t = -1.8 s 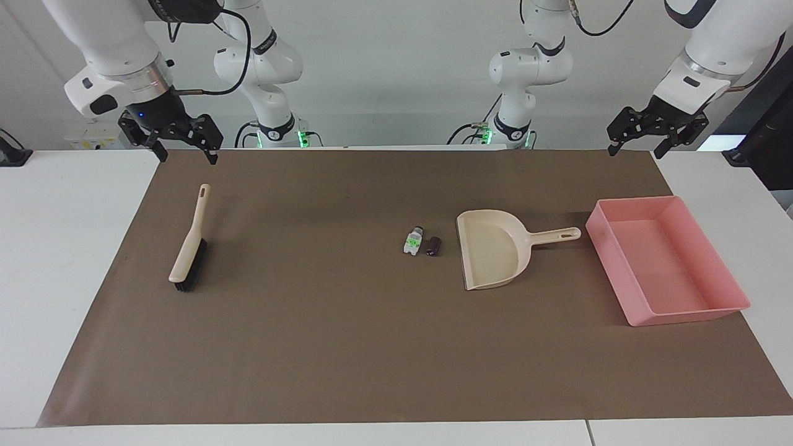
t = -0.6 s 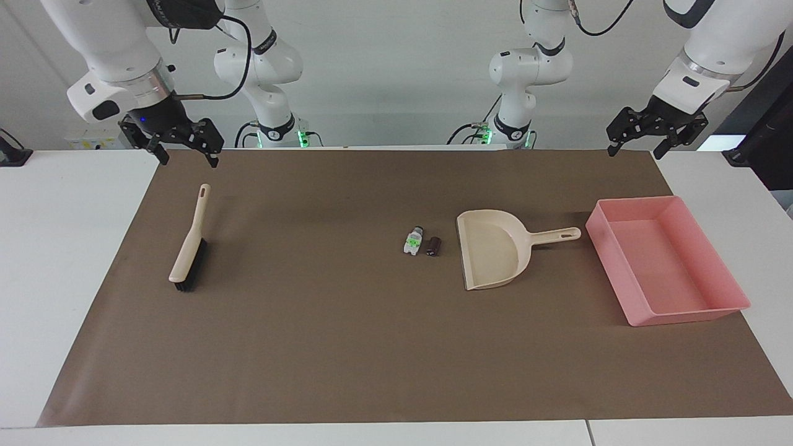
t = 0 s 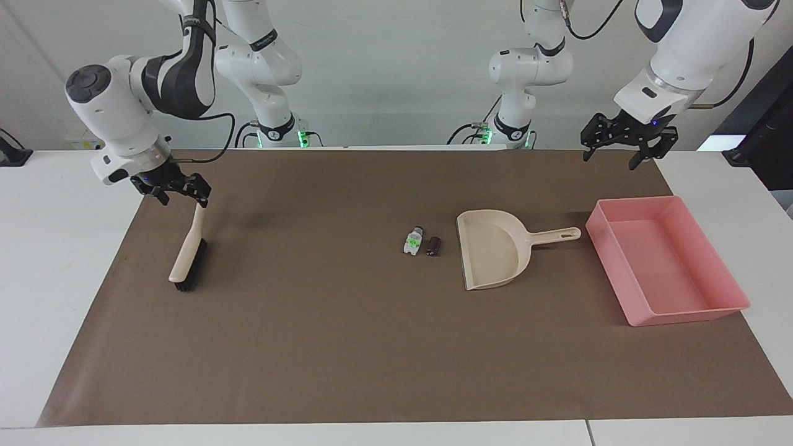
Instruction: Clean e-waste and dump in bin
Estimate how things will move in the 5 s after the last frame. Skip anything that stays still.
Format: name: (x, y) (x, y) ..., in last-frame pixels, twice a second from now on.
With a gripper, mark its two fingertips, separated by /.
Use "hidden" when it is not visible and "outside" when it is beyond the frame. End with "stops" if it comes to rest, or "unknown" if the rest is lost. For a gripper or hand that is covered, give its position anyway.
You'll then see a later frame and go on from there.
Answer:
beige hand brush with black bristles: (191, 244) (191, 244) (191, 244) (189, 243) (212, 241) (269, 232) (329, 223) (363, 217) (392, 221) (423, 225) (460, 223)
small white e-waste piece with green and orange markings: (413, 240) (413, 240) (413, 240) (413, 240) (413, 240) (413, 240) (413, 240) (413, 240) (415, 240) (438, 240) (478, 241)
small black e-waste piece: (434, 245) (434, 245) (434, 245) (434, 245) (434, 245) (434, 245) (434, 245) (434, 245) (434, 245) (449, 250) (485, 260)
robot's left gripper: (590, 157)/(633, 165) (575, 181)/(610, 199) (554, 212)/(581, 236) (547, 223)/(564, 250) (543, 227)/(558, 254) (541, 230)/(555, 255) (544, 237)/(549, 248) (541, 234)/(545, 244) (533, 230)/(536, 241) stops
robot's right gripper: (167, 203)/(203, 205) (182, 206)/(211, 211) (186, 211)/(212, 216) (199, 214)/(207, 215) (213, 209)/(222, 209) (275, 202)/(285, 202) (333, 187)/(342, 188) (361, 183)/(370, 184) (393, 193)/(401, 193) (422, 194)/(431, 194) (461, 190)/(470, 189)

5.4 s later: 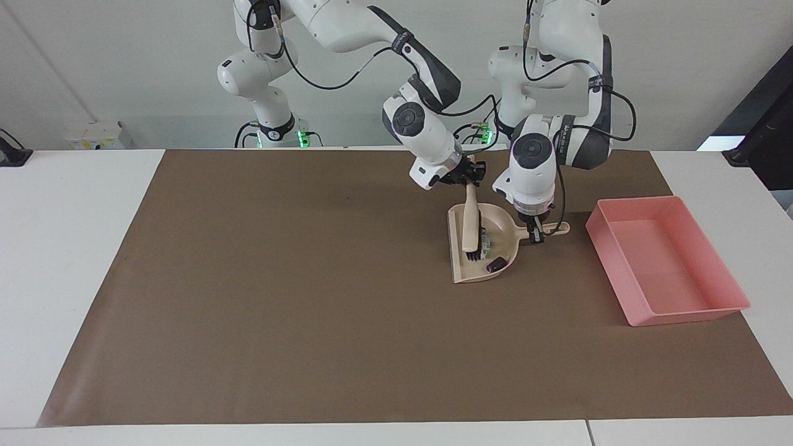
beige hand brush with black bristles: (471, 219) (425, 210) (289, 236) (214, 250) (190, 247) stops
beige dustpan: (489, 242) (486, 237) (493, 240) (512, 232) (571, 228) (641, 229) (694, 233) (717, 238) (742, 236) (759, 228) (760, 219)
small white e-waste piece with green and orange markings: (484, 244) (478, 239) (485, 242) (504, 236) (563, 233) (637, 232) (689, 234) (664, 239) hidden hidden hidden
small black e-waste piece: (497, 265) (491, 263) (498, 266) (519, 261) (582, 259) (661, 256) (713, 253) (682, 260) hidden hidden hidden
robot's left gripper: (533, 230)/(536, 241) (528, 229)/(530, 240) (536, 234)/(538, 245) (556, 228)/(559, 239) (611, 222)/(616, 234) (695, 214)/(704, 224) (748, 204)/(758, 214) (778, 208)/(787, 219) outside outside outside
robot's right gripper: (469, 186)/(478, 185) (419, 173)/(429, 173) (293, 196)/(303, 197) (216, 214)/(226, 214) (192, 212)/(202, 212) (195, 218)/(204, 219) (196, 218)/(205, 218) (193, 218)/(210, 218) (171, 231)/(209, 229) (149, 212)/(190, 214) (154, 167)/(197, 177)

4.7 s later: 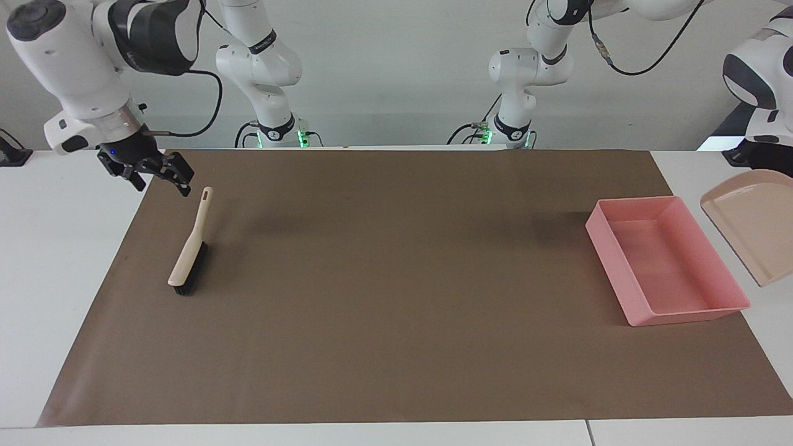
beige dustpan: (762, 224) (757, 217) (708, 227) (646, 224) (561, 240) (521, 250) (494, 260) (488, 263) stops
robot's left gripper: outside outside (764, 180)/(776, 191) (706, 190)/(715, 202) (614, 219)/(618, 231) (555, 239)/(556, 251) (537, 251)/(539, 262) (533, 256)/(535, 267) (531, 254)/(534, 265) (532, 239)/(540, 267) (553, 225)/(569, 256)
robot's right gripper: (143, 188)/(185, 193) (155, 170)/(197, 180) (157, 171)/(199, 181) (169, 172)/(213, 180) (170, 171)/(214, 178) (168, 171)/(212, 178) (168, 164)/(212, 171) (168, 150)/(211, 157) (165, 155)/(210, 162) stops

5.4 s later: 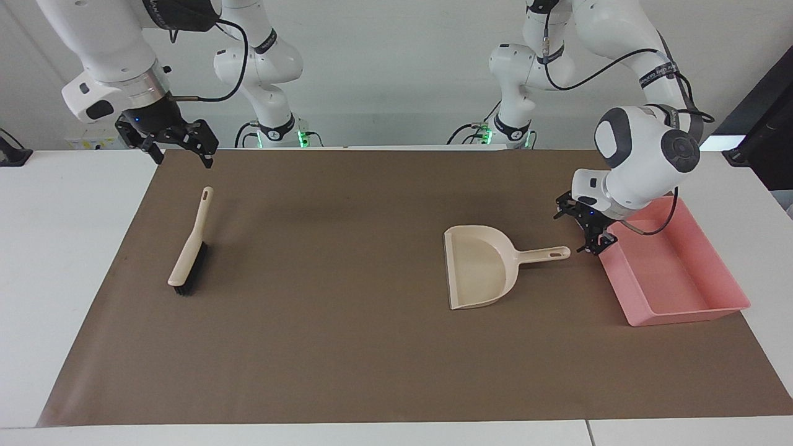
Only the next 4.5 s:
robot's left gripper: (560, 219)/(582, 249) (563, 218)/(594, 241) (576, 211)/(612, 229) (607, 162)/(650, 172) (613, 151)/(656, 158) (614, 153)/(655, 157) (615, 154)/(656, 157) (612, 157)/(654, 159) (620, 160)/(662, 160) unknown

